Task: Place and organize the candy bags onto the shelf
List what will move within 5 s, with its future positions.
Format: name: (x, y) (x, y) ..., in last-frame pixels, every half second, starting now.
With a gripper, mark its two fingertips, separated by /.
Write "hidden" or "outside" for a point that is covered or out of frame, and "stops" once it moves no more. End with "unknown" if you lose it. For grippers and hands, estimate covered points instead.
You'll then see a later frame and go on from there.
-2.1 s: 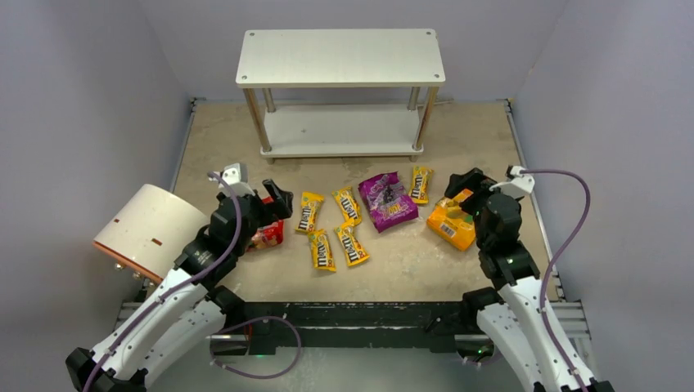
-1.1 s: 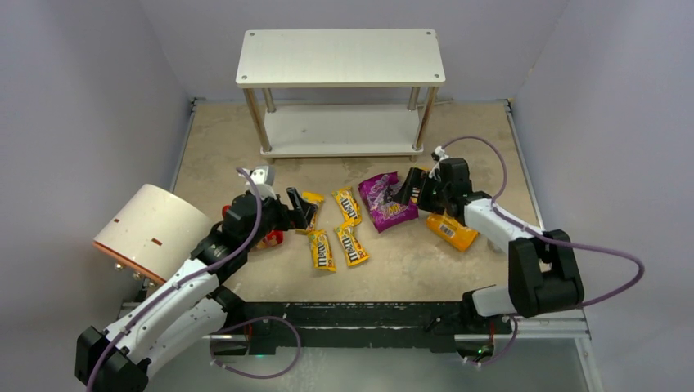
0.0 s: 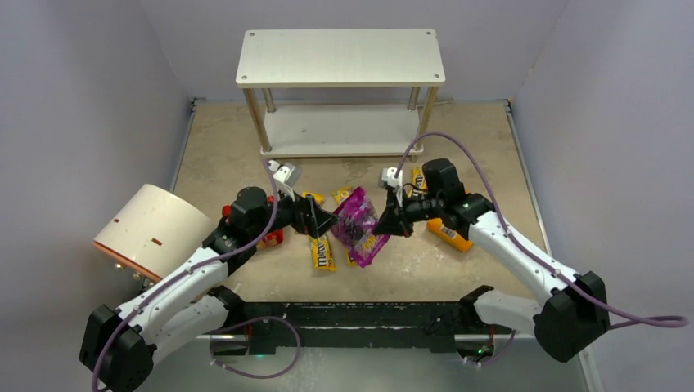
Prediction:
purple candy bag: (359, 226) (352, 249) (354, 262) (358, 270) (353, 267) (345, 260) (344, 254) (336, 212) (335, 161) (349, 129) (377, 123)
robot's left gripper: (320, 205)/(340, 218) (329, 236)/(335, 262) (329, 239)/(333, 268) (330, 240)/(332, 270) (338, 244)/(332, 275) (338, 247)/(330, 278) (337, 257)/(336, 262) (322, 213)/(327, 212) (323, 161)/(327, 157) (344, 140)/(347, 137) (380, 130)/(383, 126)
robot's right gripper: (373, 229)/(373, 229) (364, 252)/(364, 252) (362, 266)/(362, 266) (372, 275)/(372, 275) (365, 269)/(365, 269) (363, 263)/(363, 263) (363, 252)/(358, 224) (396, 189)/(428, 174) (412, 184)/(445, 176) (422, 184)/(454, 176) (428, 186)/(460, 178)

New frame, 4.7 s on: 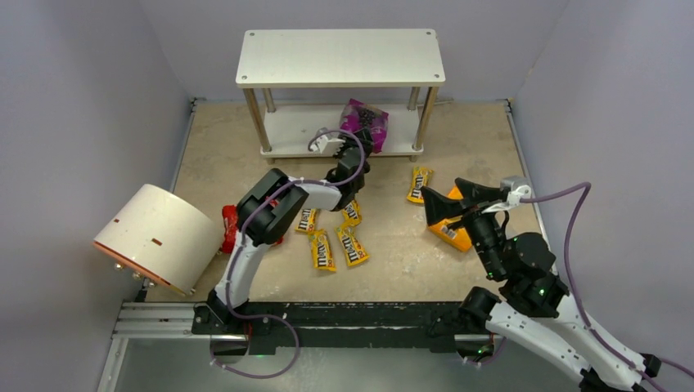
purple candy bag: (363, 125) (390, 121) (395, 126) (395, 127) (394, 127) (394, 126) (392, 123) stops
robot's left gripper: (363, 131)/(366, 127) (390, 128)/(392, 124) (391, 143)/(400, 129) (366, 152)/(388, 137) (356, 128)/(379, 122) (374, 133)/(377, 132) (371, 132)/(372, 131) (375, 131)/(379, 130) (359, 136)/(385, 133) (327, 180)/(356, 183) (302, 203)/(331, 204)
robot's right gripper: (423, 185)/(455, 177) (430, 186)/(461, 179) (427, 186)/(459, 179) (420, 188)/(453, 180) (413, 188)/(446, 181) (412, 189)/(446, 181) (410, 189)/(444, 181) (411, 189)/(445, 181) (415, 188)/(449, 185) (396, 200)/(430, 199) (462, 192)/(487, 212)

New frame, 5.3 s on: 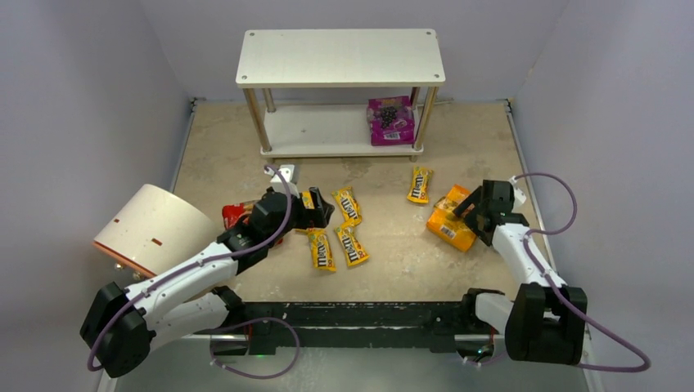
orange candy bag: (455, 218) (454, 210) (428, 190) (405, 179) (396, 166) (403, 150) (378, 157) (369, 159) (344, 167) (328, 155) (337, 127)
robot's left gripper: (304, 205)/(332, 207) (309, 209)/(337, 211) (338, 209)/(359, 213) (361, 205)/(380, 207) (347, 193)/(368, 192) (340, 187)/(360, 186) (349, 183)/(368, 181) (350, 178)/(357, 177) (339, 185)/(341, 185) (321, 167)/(323, 166) (338, 131)/(340, 130)
robot's right gripper: (459, 214)/(479, 233) (463, 208)/(463, 209) (437, 189)/(437, 189) (406, 179)/(406, 179) (401, 169)/(401, 169) (409, 147)/(409, 147) (382, 159)/(382, 159) (377, 159)/(377, 159) (382, 167)/(396, 183) (431, 171)/(449, 189) (440, 174)/(464, 192)

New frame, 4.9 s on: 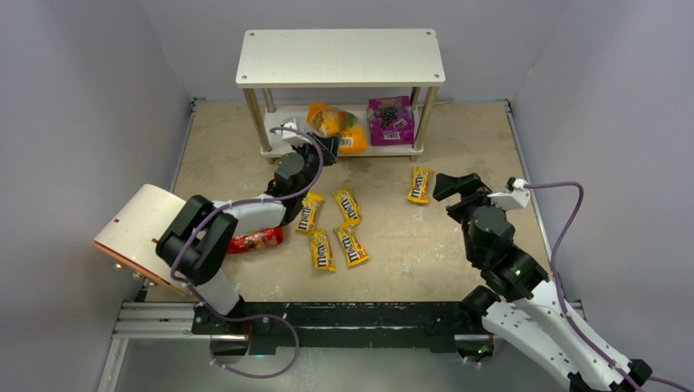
red candy bag: (253, 224) (253, 224) (253, 224) (253, 224) (253, 224) (253, 224) (253, 224) (253, 225) (255, 227) (268, 227) (294, 214)
robot's left gripper: (336, 135)/(338, 134) (334, 137)/(335, 136) (338, 134)/(339, 133) (342, 135)/(345, 133) (335, 142)/(343, 137) (322, 153)/(341, 145) (301, 193)/(328, 186) (258, 231)/(288, 224) (265, 238)/(275, 236) (287, 228)/(289, 228) (308, 194)/(309, 193)
robot's right gripper: (439, 174)/(463, 192) (453, 175)/(475, 193) (459, 177)/(478, 196) (459, 178)/(477, 197) (450, 177)/(470, 196) (443, 178)/(465, 196) (439, 185)/(463, 199) (424, 188)/(451, 199) (422, 191)/(449, 201) (403, 195)/(430, 195) (362, 207)/(383, 192)

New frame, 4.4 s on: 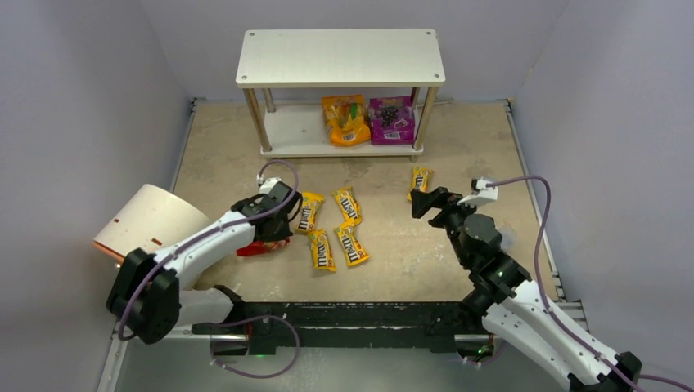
red candy bag: (261, 231) (287, 218) (313, 205) (325, 194) (333, 190) (360, 178) (373, 164) (360, 163) (352, 167) (338, 170) (324, 172)
robot's left gripper: (278, 234)/(279, 234) (302, 202)/(303, 202) (328, 193)/(330, 192) (329, 185)/(330, 184) (333, 180)/(335, 179) (318, 177)/(339, 165) (331, 199)/(342, 190) (343, 186)/(340, 184) (342, 184)/(339, 186) (336, 177)/(336, 182) (331, 178)/(331, 179)
robot's right gripper: (412, 191)/(440, 195) (372, 205)/(397, 194) (330, 217)/(350, 197) (322, 201)/(346, 188) (325, 188)/(336, 185) (355, 178)/(361, 179) (376, 160)/(379, 162) (356, 165)/(357, 166) (361, 168)/(361, 169) (348, 166)/(347, 167) (341, 170)/(340, 171)

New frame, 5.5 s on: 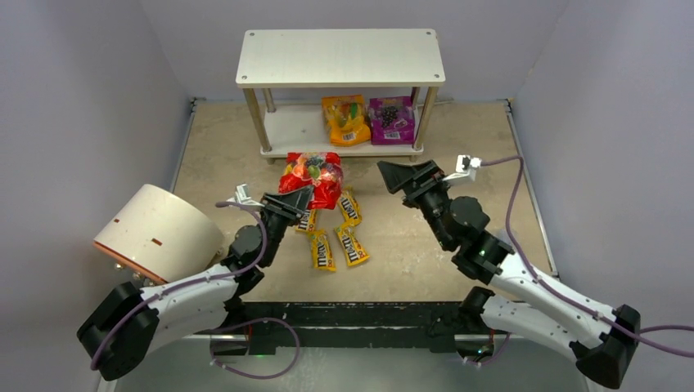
red candy bag: (311, 180) (299, 155) (300, 122) (302, 114) (295, 121) (296, 122) (297, 125) stops
robot's left gripper: (309, 187)/(311, 184) (300, 159)/(304, 156) (302, 126)/(306, 123) (305, 114)/(308, 111) (297, 124)/(300, 121) (296, 132)/(303, 123) (296, 147)/(305, 135) (292, 152)/(309, 133) (286, 158)/(303, 138) (293, 164)/(310, 145) (290, 151)/(309, 132)
robot's right gripper: (381, 162)/(397, 172) (401, 171)/(426, 179) (404, 172)/(432, 177) (411, 171)/(441, 176) (413, 175)/(443, 181) stops

